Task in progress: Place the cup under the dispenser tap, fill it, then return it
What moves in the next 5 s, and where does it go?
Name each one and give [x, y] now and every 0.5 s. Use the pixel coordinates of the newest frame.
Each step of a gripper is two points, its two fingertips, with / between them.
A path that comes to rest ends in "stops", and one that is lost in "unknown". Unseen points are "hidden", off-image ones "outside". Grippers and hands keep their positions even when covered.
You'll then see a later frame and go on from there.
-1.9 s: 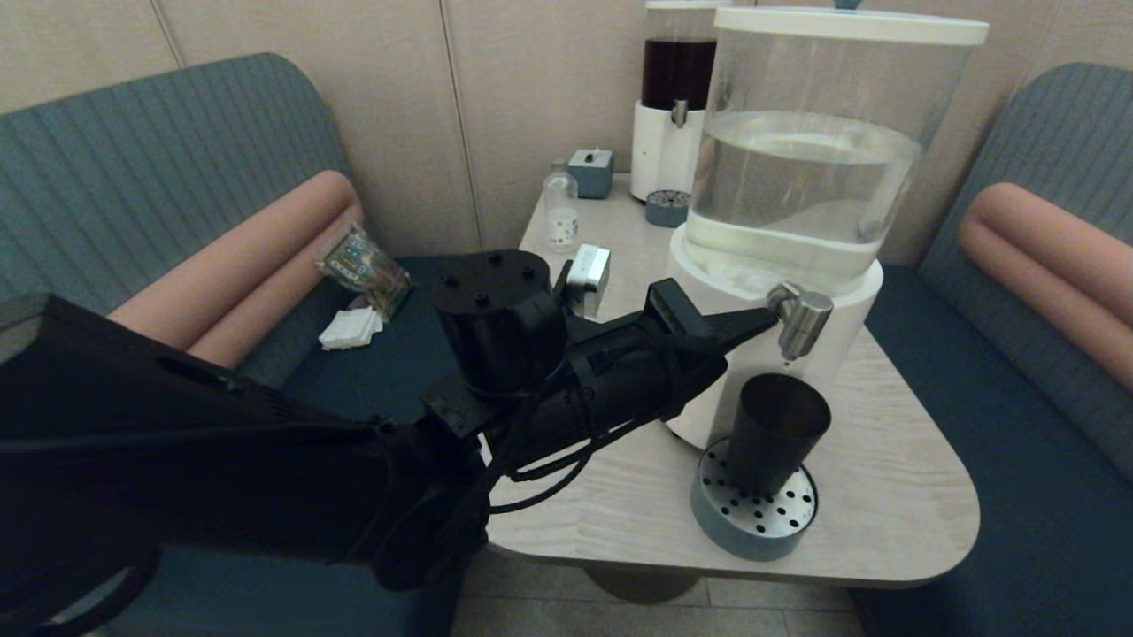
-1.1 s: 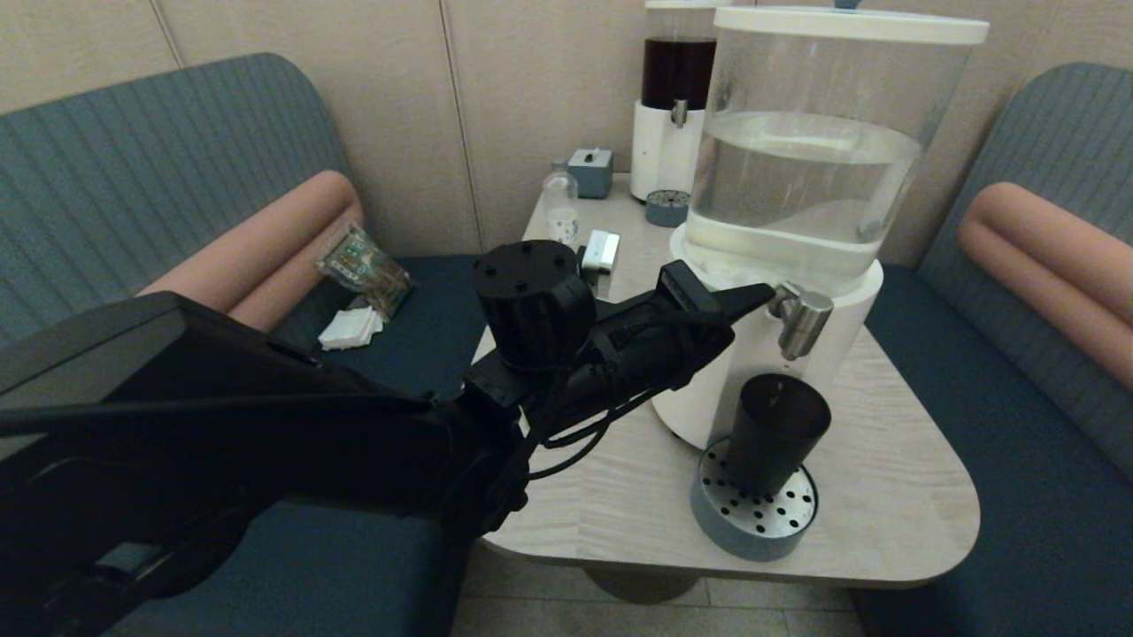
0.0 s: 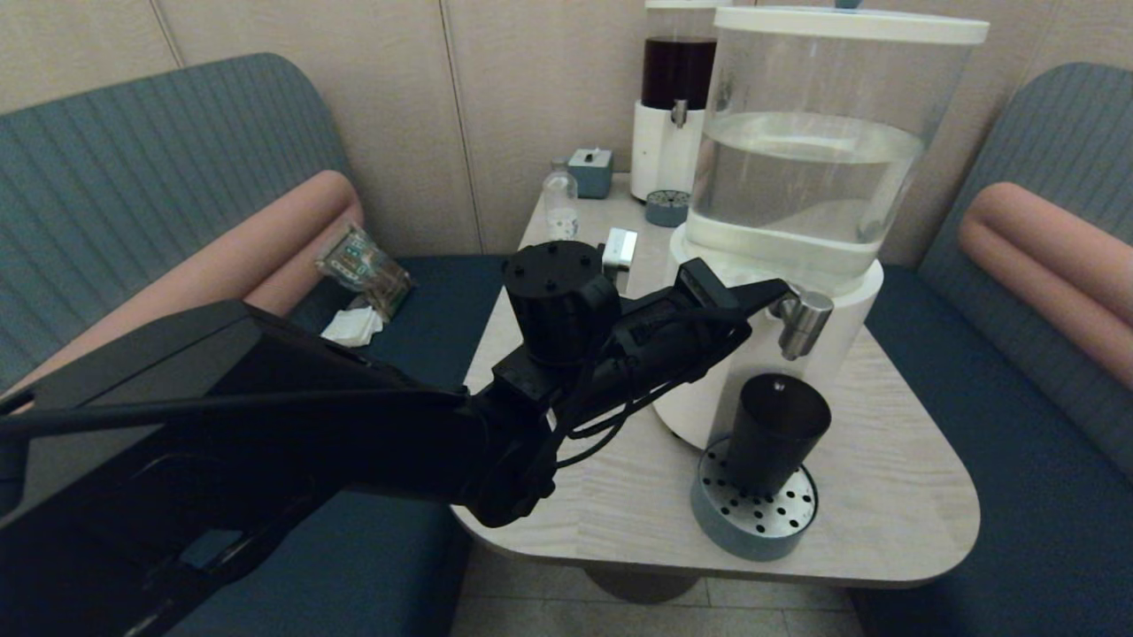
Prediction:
robot's left gripper: [773, 282]/[774, 281] [778, 280]/[779, 279] [782, 286]/[783, 285] [793, 289]/[793, 288] [801, 292]/[802, 291] [772, 277]/[773, 276] [650, 201]/[651, 200] [367, 219]/[368, 218] [175, 587]/[176, 597] outside [449, 473]/[469, 624]

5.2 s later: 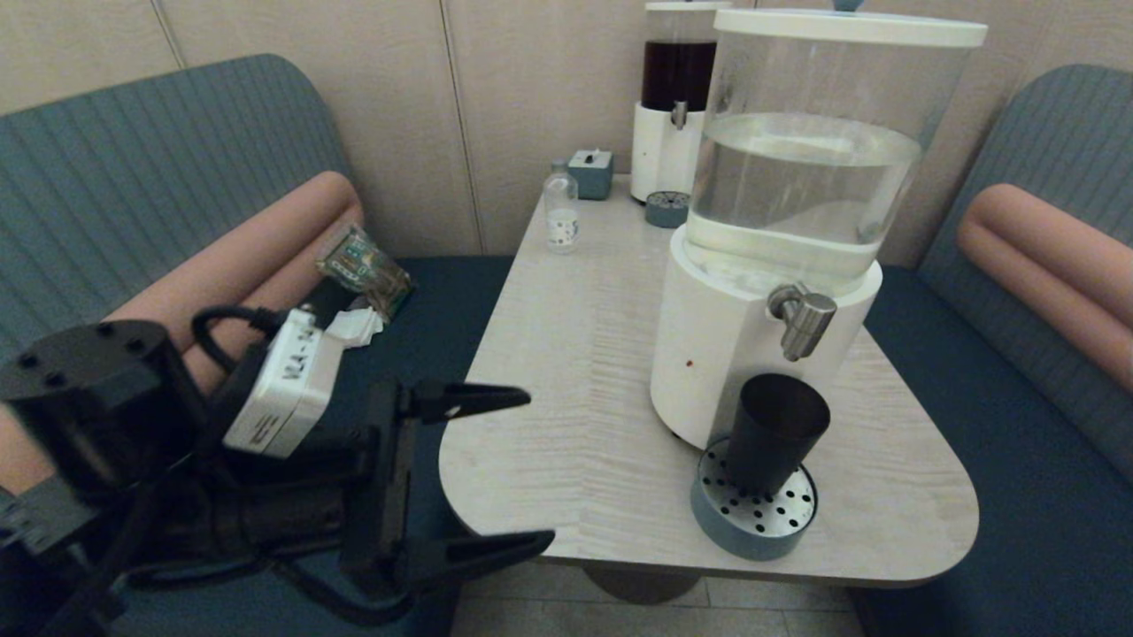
black cup: [775, 434] [775, 434] [775, 434] [775, 434] [775, 434] [774, 432] [769, 427] [763, 430] [743, 423] [664, 384] [565, 320]
robot's left gripper: [523, 393]/[546, 528] [638, 371]/[653, 478] [686, 382]/[710, 477] [731, 379]/[771, 466] [732, 381]/[773, 463] [737, 370]/[782, 448] [745, 376]/[777, 426] [746, 389]/[772, 429] [729, 378]/[756, 418] [652, 349]/[676, 383] [541, 282]/[564, 304]

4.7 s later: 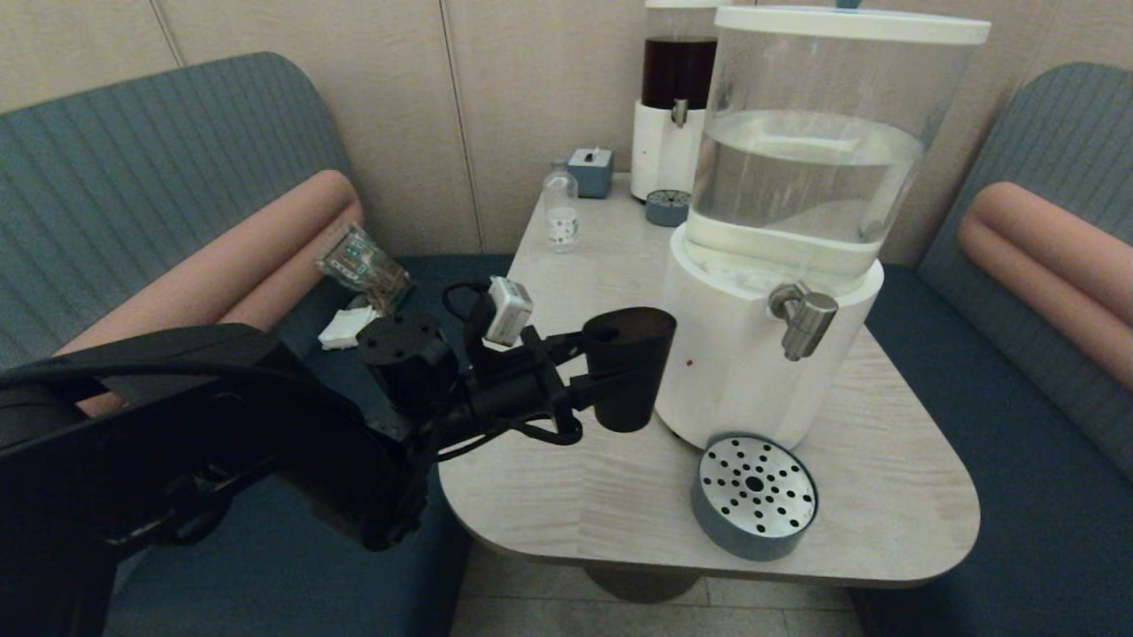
black cup: [627, 366] [538, 301] [515, 301] [515, 326] stops
robot's left gripper: [613, 330]/[636, 359] [518, 269]/[540, 289] [499, 280]/[520, 297] [501, 307]/[522, 323] [495, 307]/[529, 332] [487, 331]/[527, 359] [467, 360]/[498, 382] [356, 312]/[358, 313] outside outside outside

